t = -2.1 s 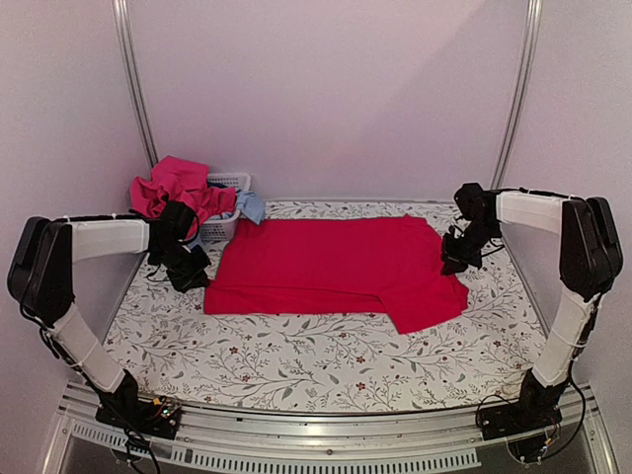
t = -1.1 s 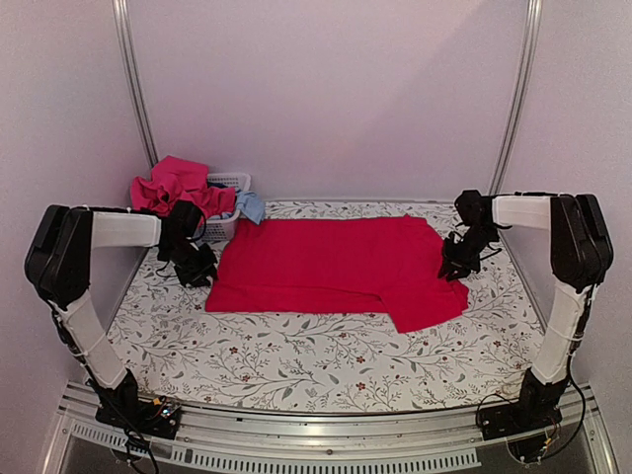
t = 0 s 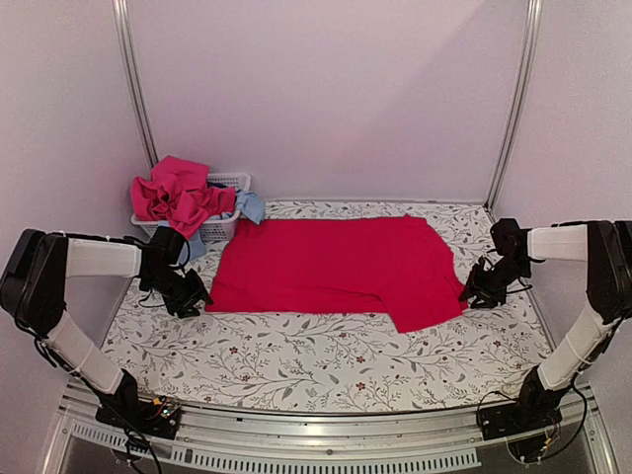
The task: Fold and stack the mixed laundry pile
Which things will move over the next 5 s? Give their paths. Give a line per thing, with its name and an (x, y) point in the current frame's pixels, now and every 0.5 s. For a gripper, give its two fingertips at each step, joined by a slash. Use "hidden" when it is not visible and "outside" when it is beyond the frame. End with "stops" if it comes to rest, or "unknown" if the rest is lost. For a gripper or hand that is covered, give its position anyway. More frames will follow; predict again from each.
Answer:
red T-shirt: (339, 269) (339, 269) (340, 279) (339, 286) stops
robot's left gripper: (200, 312)/(213, 302) (209, 307)/(209, 307) (196, 310)/(196, 310) (199, 292)/(218, 280) (348, 312)/(363, 313) (385, 338)/(398, 346) (394, 355)/(405, 367) (402, 352)/(409, 364) (393, 358)/(395, 362) (406, 342)/(411, 353) (405, 357)/(407, 361)
robot's right gripper: (460, 299)/(471, 306) (462, 304)/(462, 304) (472, 315)/(473, 315) (466, 303)/(481, 313) (466, 337)/(475, 344) (463, 337)/(471, 343) (462, 341)/(467, 344) (464, 342)/(464, 342) stops

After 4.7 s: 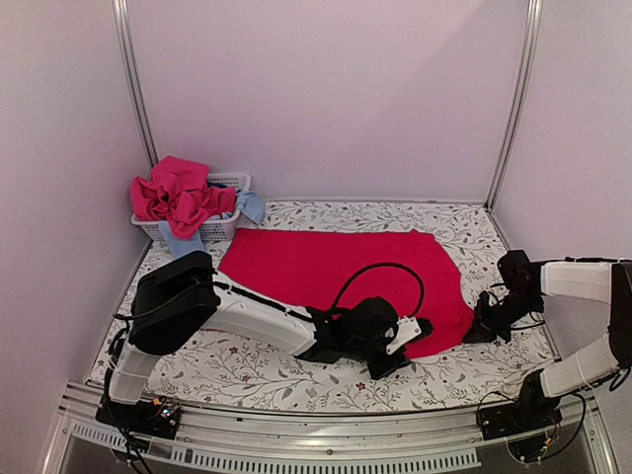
red T-shirt: (340, 287) (340, 287) (338, 286) (338, 285) (338, 285) (338, 285) (338, 287) (337, 297) (335, 320) (331, 326) (331, 326)
robot's left gripper: (404, 351)/(409, 363) (405, 355)/(405, 355) (399, 302)/(399, 302) (382, 272)/(382, 272) (375, 270)/(375, 270) (309, 255)/(327, 258) (245, 313)/(262, 309) (250, 345)/(266, 339) (234, 378)/(251, 369) (218, 368)/(236, 357) (214, 304)/(237, 292)
robot's right gripper: (464, 340)/(464, 340) (464, 331)/(464, 331) (460, 290)/(460, 290) (448, 268)/(448, 268) (440, 260)/(440, 260) (432, 242)/(444, 254) (420, 292)/(432, 302) (426, 317)/(438, 327) (434, 338)/(447, 349) (431, 349)/(445, 359) (433, 252)/(448, 262)

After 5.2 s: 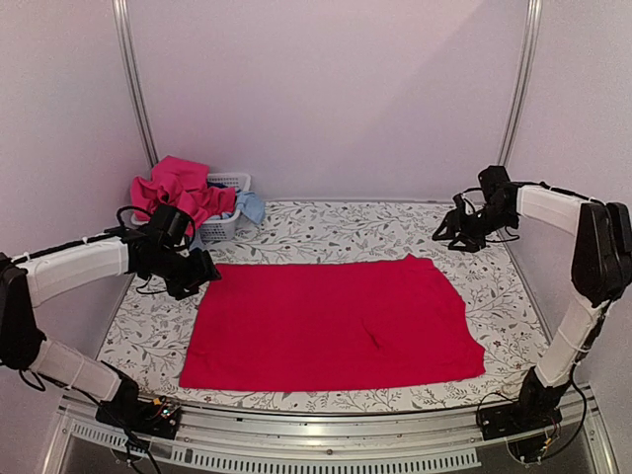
red T-shirt: (331, 326) (331, 326) (331, 326) (331, 326) (332, 324) (338, 321) (338, 321) (338, 321) (338, 320) (343, 316) (344, 315)
robot's left gripper: (200, 290)/(221, 277) (197, 278)/(215, 266) (200, 277)/(218, 265) (202, 277)/(220, 266) (203, 283)/(221, 273) (203, 283)/(221, 273) (214, 258)/(229, 252) (218, 264)/(233, 259) (219, 266)/(235, 263) (219, 266)/(235, 263) (227, 248)/(240, 245)
robot's right gripper: (433, 239)/(447, 248) (419, 240)/(431, 245) (403, 256)/(416, 256) (408, 258)/(408, 258) (422, 240)/(422, 240) (424, 238)/(438, 245) (437, 251)/(447, 255) (429, 257)/(437, 259) (436, 259)/(436, 259) (440, 250)/(440, 250) (439, 249)/(439, 249)

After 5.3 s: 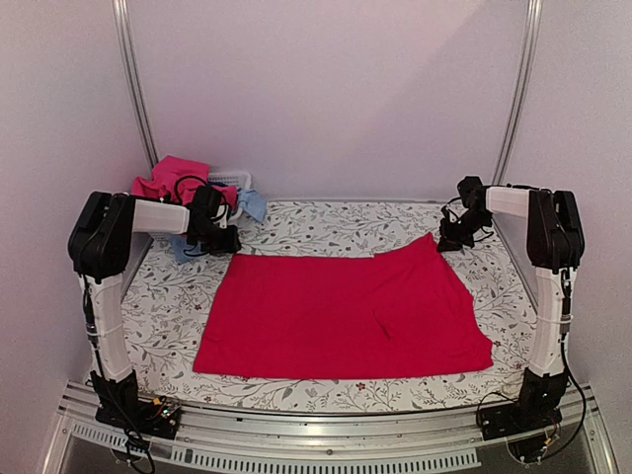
red T-shirt: (344, 315) (344, 315) (344, 315) (344, 315) (344, 315) (344, 314) (344, 314) (344, 313) (344, 318) (344, 325) (344, 329)
robot's left gripper: (230, 249)/(240, 248) (230, 256)/(240, 256) (229, 246)/(240, 246) (232, 258)/(243, 257) (236, 253)/(245, 252) (240, 255)/(240, 255) (241, 232)/(241, 232) (235, 248)/(235, 248) (229, 244)/(229, 244) (216, 265)/(216, 265) (213, 294)/(223, 293)
robot's right gripper: (439, 250)/(439, 250) (439, 249)/(439, 249) (439, 249)/(439, 249) (439, 249)/(439, 249) (439, 250)/(439, 250) (439, 250)/(439, 250) (438, 243)/(438, 243) (441, 244)/(441, 244) (444, 243)/(444, 243) (450, 277)/(450, 277) (449, 290)/(459, 296)

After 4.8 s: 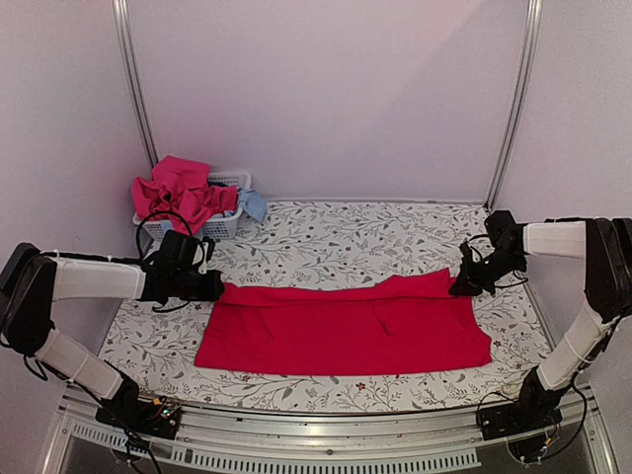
red T-shirt: (345, 329) (344, 330) (344, 330) (344, 330) (344, 330) (344, 330) (345, 327) (344, 315) (343, 313) (343, 322) (343, 326)
robot's left gripper: (222, 288)/(223, 288) (213, 294)/(226, 291) (212, 306)/(227, 300) (206, 318)/(220, 310) (208, 324)/(218, 318) (211, 319)/(214, 318) (213, 285)/(213, 285) (214, 244)/(214, 244) (219, 253)/(219, 253) (216, 290)/(216, 290) (214, 301)/(214, 301)
robot's right gripper: (451, 292)/(451, 292) (445, 282)/(458, 290) (441, 282)/(452, 289) (448, 293)/(448, 293) (450, 297)/(450, 297) (450, 297)/(450, 297) (451, 268)/(451, 268) (447, 234)/(447, 234) (447, 251)/(447, 251) (452, 280)/(452, 280) (455, 297)/(455, 297)

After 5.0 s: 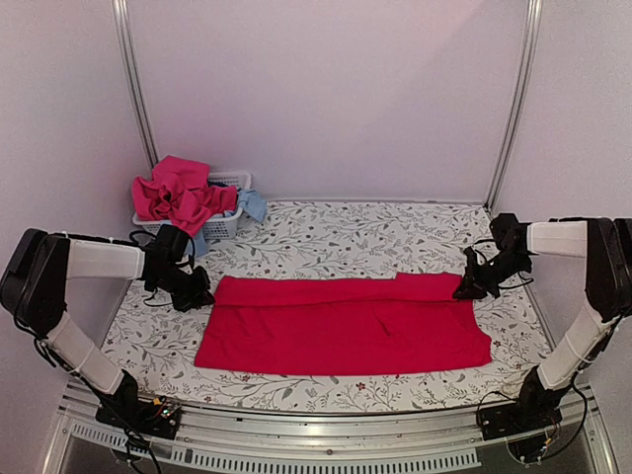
robot's left gripper: (214, 300)/(214, 300) (216, 305)/(216, 305) (232, 250)/(248, 243) (254, 247)/(271, 243) (252, 250)/(269, 245) (252, 251)/(269, 246) (250, 260)/(267, 255) (248, 268)/(265, 264) (243, 268)/(260, 264) (243, 286)/(258, 284) (232, 311)/(245, 309)
robot's right gripper: (455, 296)/(455, 296) (456, 302)/(456, 302) (453, 274)/(463, 279) (450, 276)/(461, 281) (447, 279)/(460, 284) (451, 281)/(454, 282) (445, 290)/(445, 290) (444, 332)/(448, 335) (436, 291)/(447, 298) (429, 296)/(442, 301) (424, 282)/(437, 286)

